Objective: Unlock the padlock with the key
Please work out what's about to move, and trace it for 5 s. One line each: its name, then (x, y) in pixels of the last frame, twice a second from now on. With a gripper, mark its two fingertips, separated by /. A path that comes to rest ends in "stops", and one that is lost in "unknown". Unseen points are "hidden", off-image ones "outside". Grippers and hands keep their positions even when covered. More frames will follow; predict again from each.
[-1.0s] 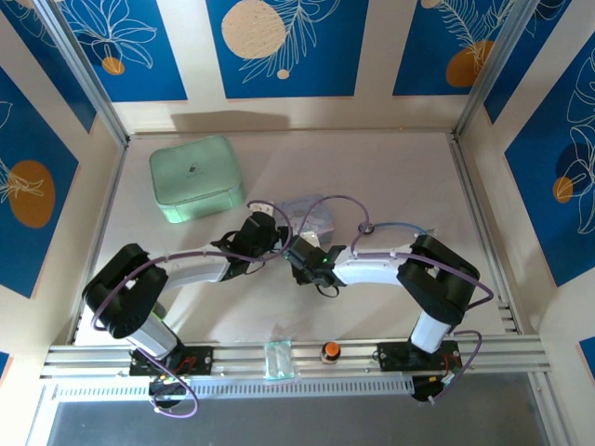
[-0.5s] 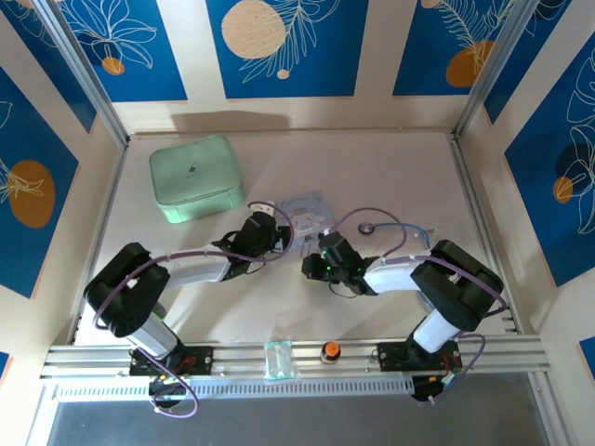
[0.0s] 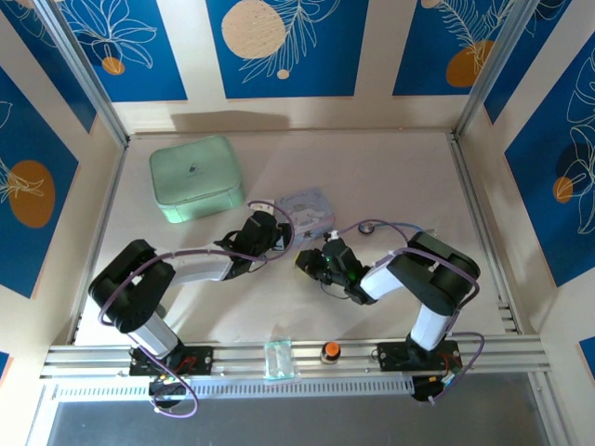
brass padlock: (301, 256) (298, 255) (305, 252) (305, 247) (309, 244) (312, 240) (316, 240) (321, 254) (331, 266) (338, 268) (339, 269)
small silver key: hidden (293, 263) (299, 262) (297, 259) (302, 255) (306, 250) (310, 249) (314, 262) (328, 277) (335, 281) (337, 282)
robot's left gripper: (270, 227)/(287, 227) (271, 226)/(288, 227) (273, 225)/(289, 226) (273, 226)/(289, 226) (273, 226)/(289, 226) (274, 227)/(289, 227) (274, 227)/(290, 228) (267, 223)/(283, 224) (254, 221)/(274, 223) (245, 219)/(269, 222) (201, 212)/(236, 216)
robot's right gripper: (302, 253)/(304, 254) (303, 249)/(304, 250) (310, 248)/(311, 250) (308, 245)/(309, 247) (317, 239)/(317, 241) (320, 238)/(321, 239) (323, 233)/(324, 235) (324, 245)/(325, 247) (333, 265)/(334, 267) (343, 271)/(348, 274) (351, 251)/(368, 253)

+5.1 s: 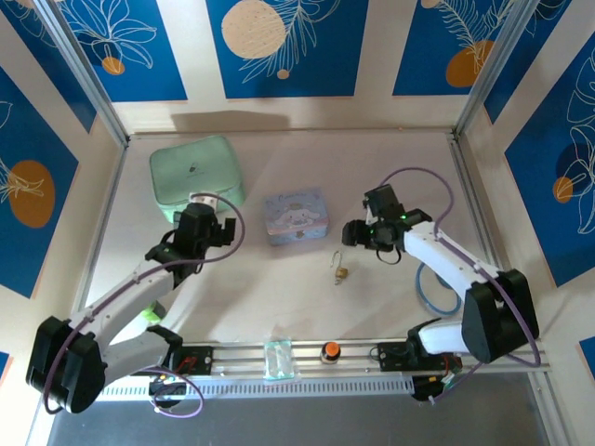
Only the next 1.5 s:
robot's left gripper: (188, 214)/(223, 218) (170, 218)/(203, 219) (168, 217)/(200, 215) (170, 212)/(202, 211)
robot's right gripper: (356, 235)/(379, 238) (405, 219)/(425, 227) (392, 211)/(413, 215) (387, 206)/(418, 210)

